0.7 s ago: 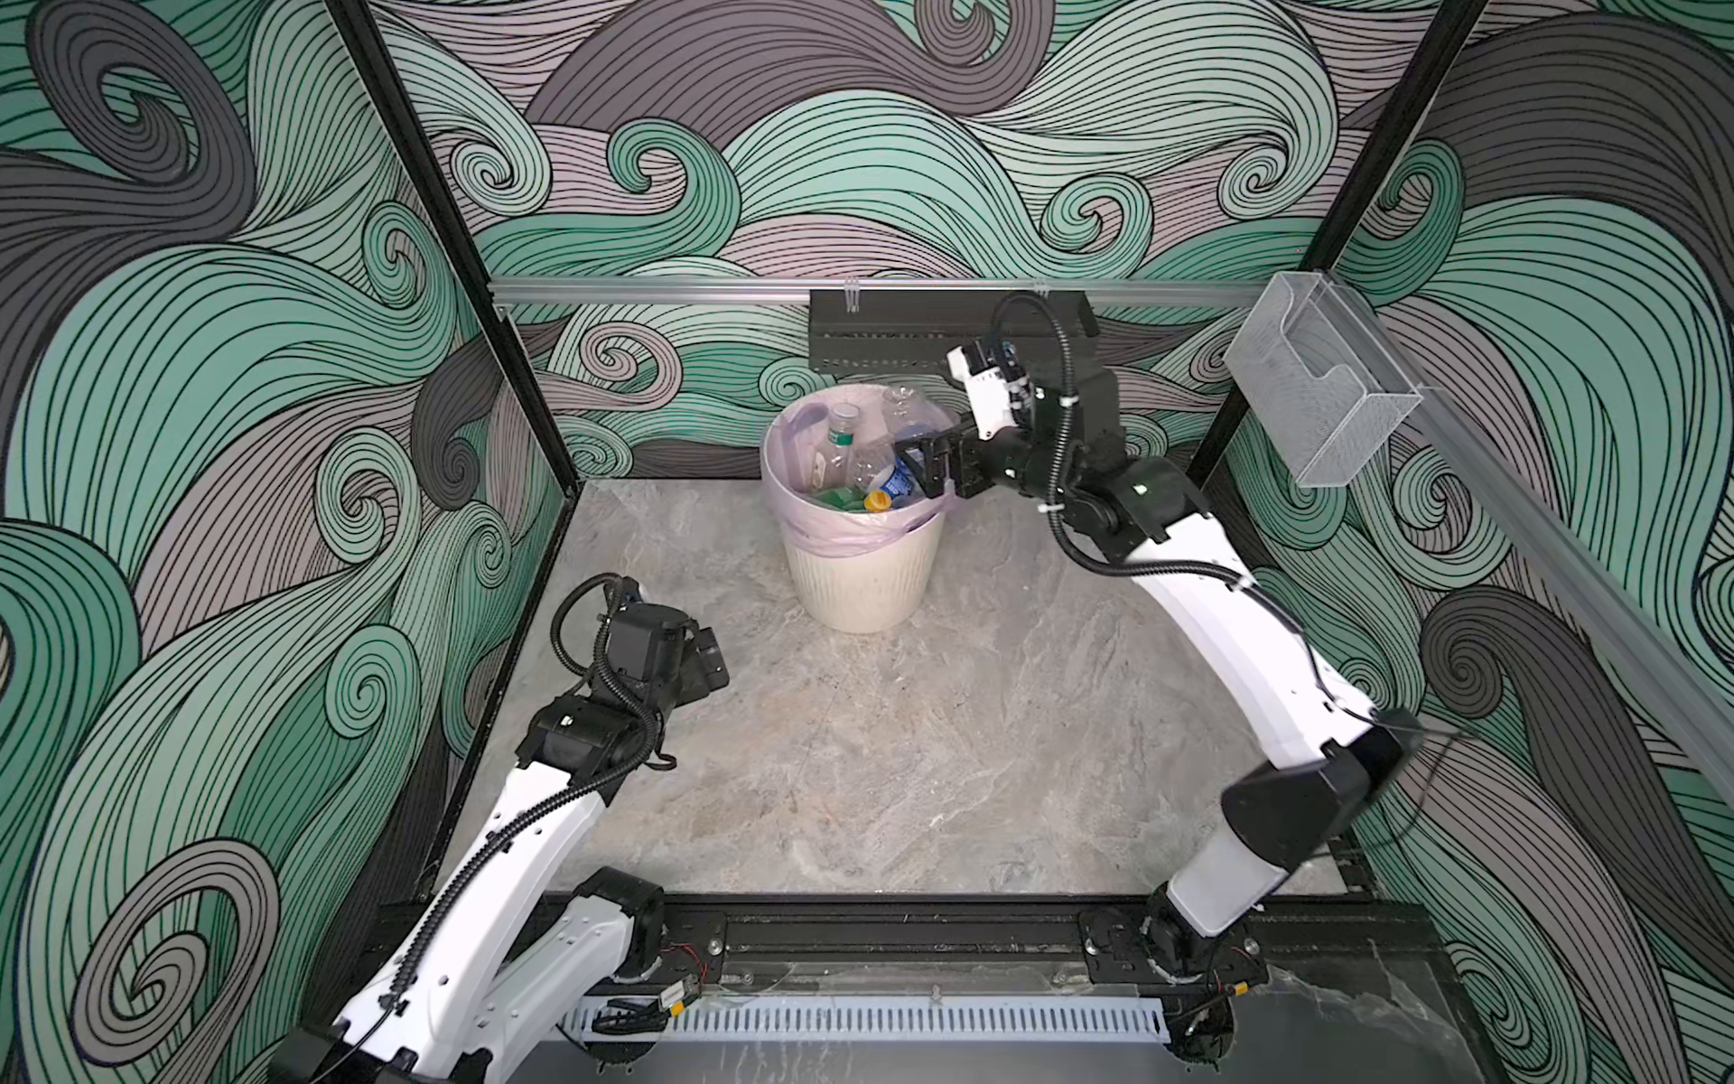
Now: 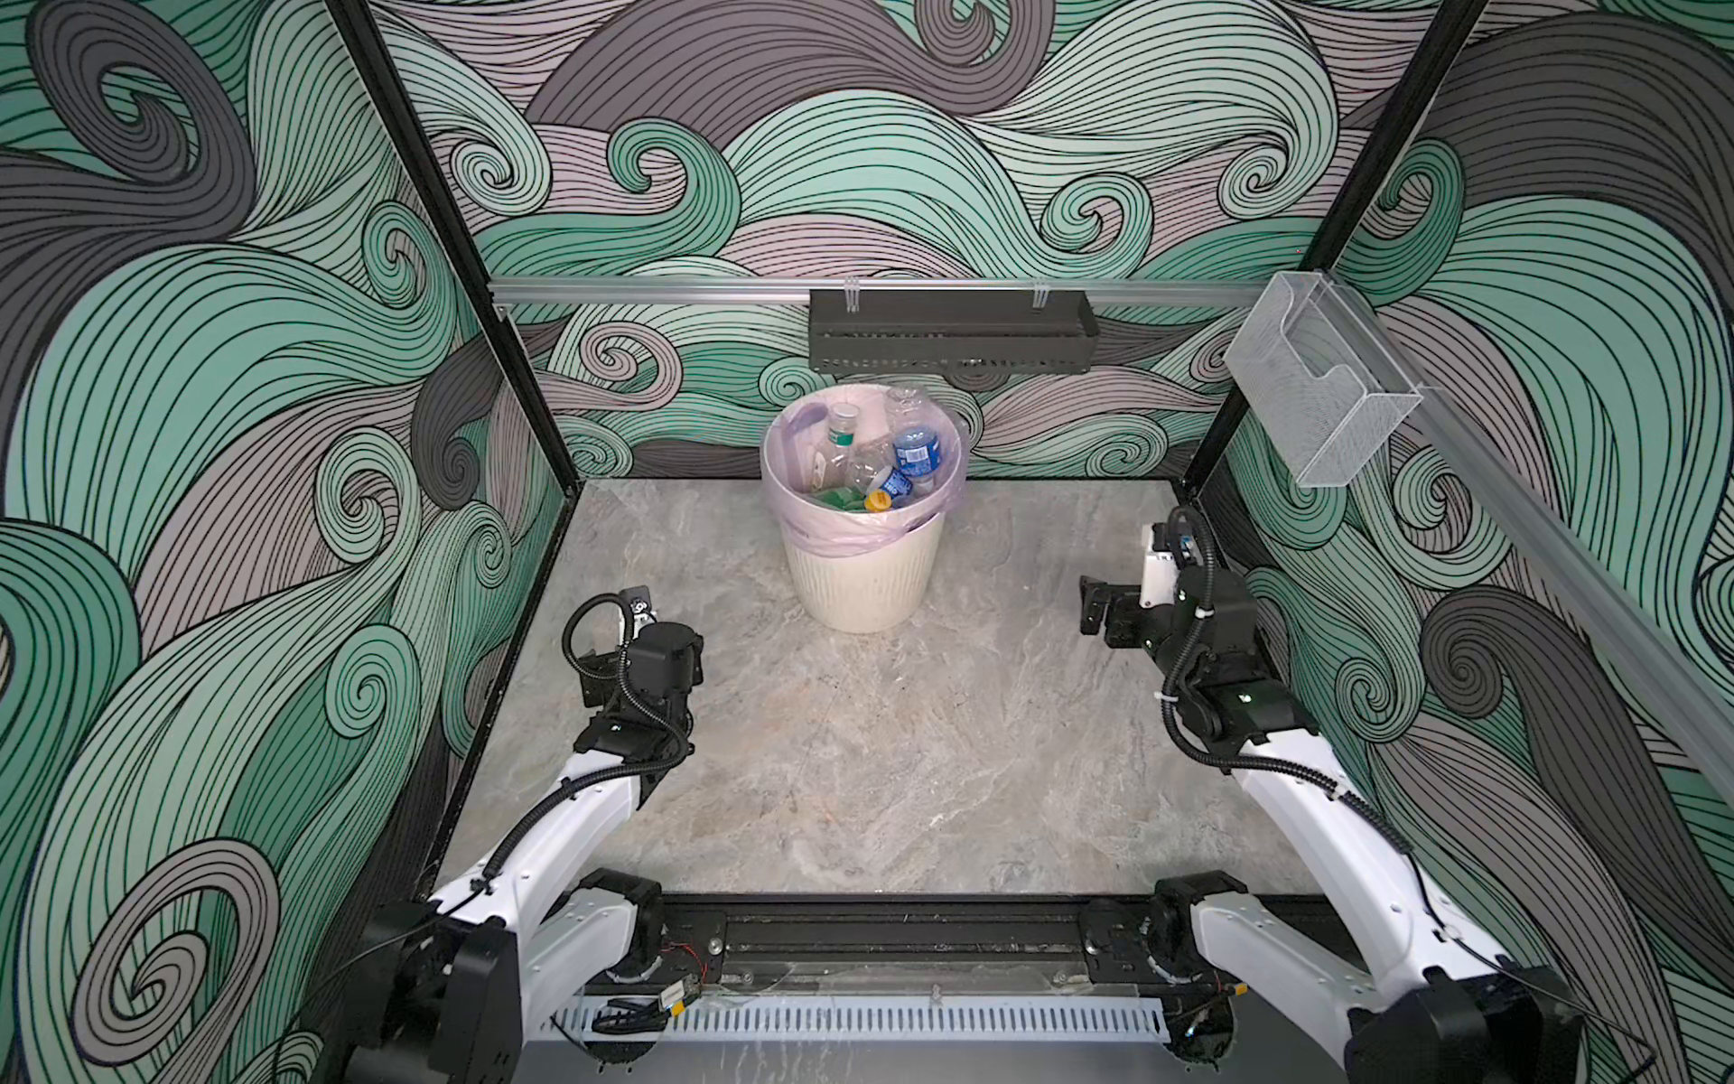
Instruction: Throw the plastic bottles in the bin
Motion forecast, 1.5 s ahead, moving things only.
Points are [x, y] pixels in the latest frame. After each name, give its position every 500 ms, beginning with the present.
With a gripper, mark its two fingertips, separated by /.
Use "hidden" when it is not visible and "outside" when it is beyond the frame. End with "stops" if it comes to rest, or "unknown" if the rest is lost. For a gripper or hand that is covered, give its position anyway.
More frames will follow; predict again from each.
robot's right gripper: [1082, 580]/[1157, 580] [1117, 635]/[1185, 653] [1090, 624]/[1155, 634] [1083, 620]/[1149, 626]

